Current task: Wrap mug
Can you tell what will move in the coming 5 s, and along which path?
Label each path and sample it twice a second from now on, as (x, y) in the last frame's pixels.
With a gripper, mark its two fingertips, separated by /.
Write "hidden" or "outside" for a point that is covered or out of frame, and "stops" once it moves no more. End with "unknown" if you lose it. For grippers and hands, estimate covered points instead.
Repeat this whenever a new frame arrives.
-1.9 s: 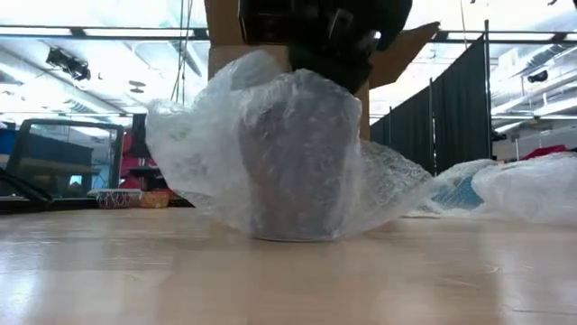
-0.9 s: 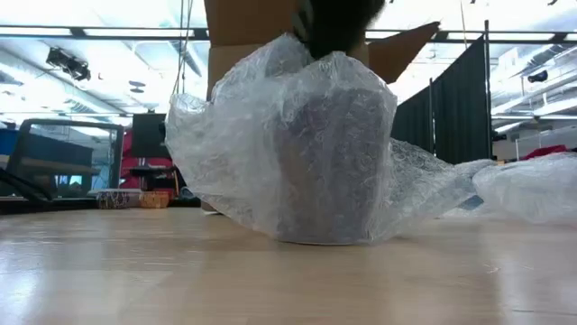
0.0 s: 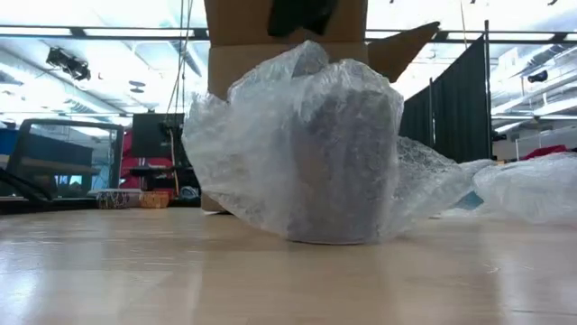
dark mug: (341, 165) (342, 165) (358, 166) (381, 165) (385, 165) (397, 164) (417, 162) (412, 161) (382, 152) (368, 156) (342, 157)
clear bubble wrap sheet: (317, 152) (322, 157) (343, 160) (362, 158) (364, 158) (375, 157) (395, 153) (396, 153) (404, 149) (389, 165) (367, 161)
right gripper: (271, 33)/(282, 35) (325, 118)/(334, 121) (343, 158)/(352, 161) (350, 99)/(360, 101) (359, 145)/(368, 148) (367, 156)/(376, 158) (360, 61)/(369, 64) (376, 93)/(387, 96) (406, 140)/(419, 144) (414, 119)/(425, 123) (361, 110)/(371, 113)

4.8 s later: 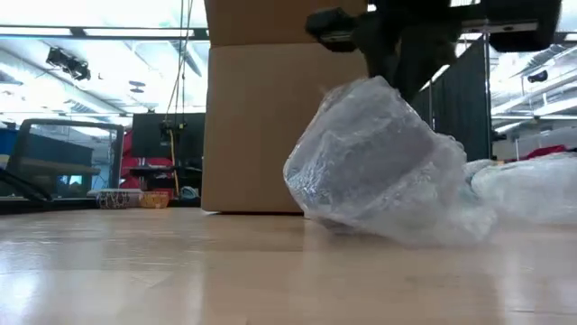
dark mug: (362, 156) (311, 159) (299, 165) (292, 168) (312, 166) (338, 164) (332, 164) (326, 164) (322, 162) (329, 165) (333, 164)
clear bubble wrap sheet: (384, 166) (341, 153) (323, 159) (312, 162) (332, 161) (361, 160) (353, 160) (345, 159) (337, 156) (348, 160) (354, 159)
left gripper: outside (162, 94)/(138, 91) (162, 103)/(140, 103) (164, 105)/(142, 106) (165, 103)/(143, 105) (168, 115)/(151, 114) (186, 173)/(184, 162) (199, 218)/(210, 199) (191, 206)/(201, 188) (172, 187)/(182, 174) (177, 203)/(188, 186)
right gripper: (393, 106)/(403, 109) (312, 116)/(322, 119) (286, 112)/(295, 116) (279, 149)/(288, 152) (291, 143)/(301, 146) (302, 102)/(312, 106) (288, 101)/(297, 105) (281, 107)/(290, 111) (303, 135)/(312, 138) (321, 142)/(330, 145) (323, 142)/(332, 146)

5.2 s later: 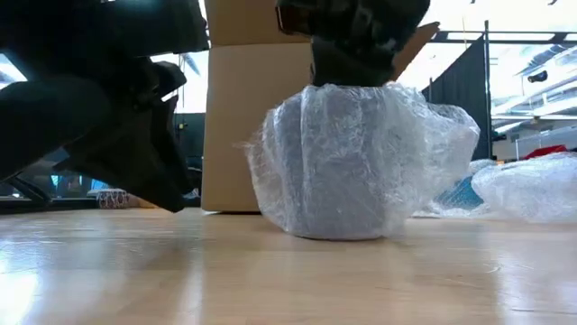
dark mug: (334, 163) (366, 165) (355, 165) (387, 165) (407, 165) (408, 164) (408, 164) (421, 164) (424, 164) (417, 164) (415, 164)
clear bubble wrap sheet: (356, 159) (388, 162) (380, 161) (416, 160) (438, 160) (439, 160) (439, 160) (447, 160) (450, 159) (447, 159) (444, 159)
right gripper: (325, 143)/(334, 146) (342, 129)/(351, 133) (337, 138)/(346, 142) (345, 107)/(354, 110) (354, 92)/(362, 95) (364, 100)/(373, 104) (359, 58)/(367, 60) (396, 122)/(405, 125) (381, 113)/(391, 117) (380, 125)/(390, 128) (385, 133)/(394, 137)

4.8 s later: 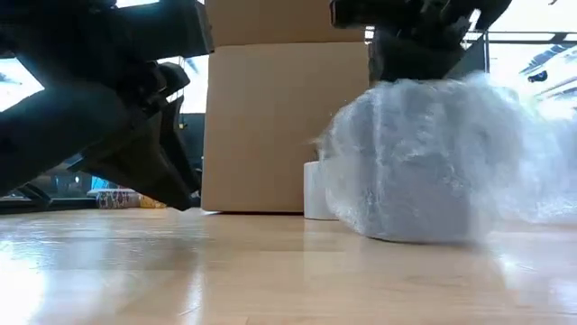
left gripper: (188, 208)/(197, 190) (183, 208)/(193, 190) (179, 208)/(189, 190) (176, 208)/(186, 190) (173, 208)/(184, 190) (171, 208)/(182, 190) (170, 208)/(181, 190) (172, 207)/(182, 189) (172, 207)/(182, 189) (201, 200)/(210, 182) (224, 195)/(232, 176)
right gripper: (389, 141)/(398, 144) (377, 122)/(386, 125) (365, 103)/(374, 106) (364, 82)/(373, 85) (380, 59)/(389, 61) (395, 35)/(405, 38) (414, 75)/(422, 78) (411, 60)/(420, 62) (418, 69)/(426, 70) (420, 106)/(428, 109) (421, 137)/(430, 140)

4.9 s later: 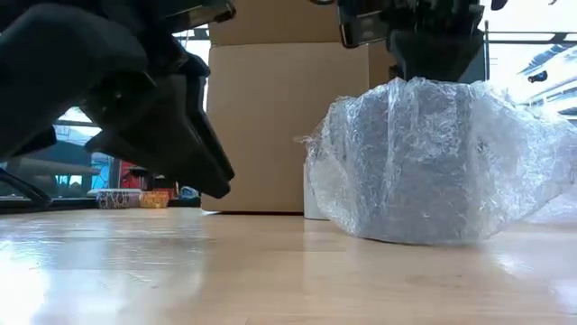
dark mug: (411, 165) (405, 164) (405, 163) (405, 162) (405, 162) (404, 162) (401, 161) (398, 161) (405, 161) (411, 161) (413, 160)
left gripper: (224, 194)/(232, 176) (224, 195)/(232, 176) (239, 186)/(245, 169) (246, 181)/(252, 165) (251, 177)/(256, 162) (269, 179)/(272, 163) (308, 188)/(304, 172) (335, 199)/(327, 182) (305, 130)/(303, 114) (298, 54)/(302, 32) (246, 8)/(250, 1)
right gripper: (421, 136)/(430, 139) (403, 84)/(413, 87) (414, 119)/(424, 122) (407, 110)/(417, 113) (394, 84)/(403, 87) (387, 71)/(396, 74) (389, 78)/(399, 82) (392, 79)/(403, 82) (407, 107)/(418, 110) (415, 122)/(425, 125) (416, 119)/(426, 122)

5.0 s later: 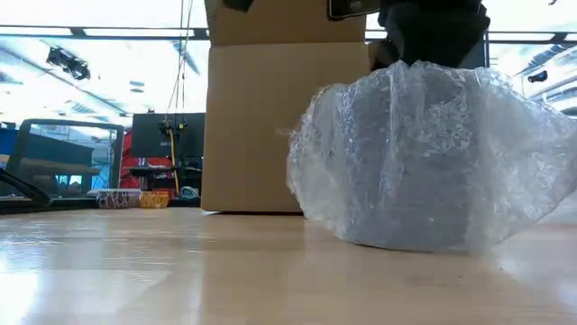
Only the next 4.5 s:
dark mug: (413, 160) (420, 158) (420, 158) (420, 158) (420, 158) (429, 159) (436, 160) (436, 160) (436, 160) (426, 161)
clear bubble wrap sheet: (433, 156) (442, 155) (442, 155) (442, 155) (442, 155) (450, 156) (457, 157) (457, 157) (457, 157) (451, 158)
right gripper: (416, 119)/(426, 122) (398, 70)/(408, 72) (394, 55)/(404, 58) (390, 41)/(400, 43) (413, 77)/(424, 80) (437, 108)/(447, 111) (433, 97)/(444, 100) (419, 75)/(430, 78) (420, 89)/(431, 91) (426, 127)/(437, 130)

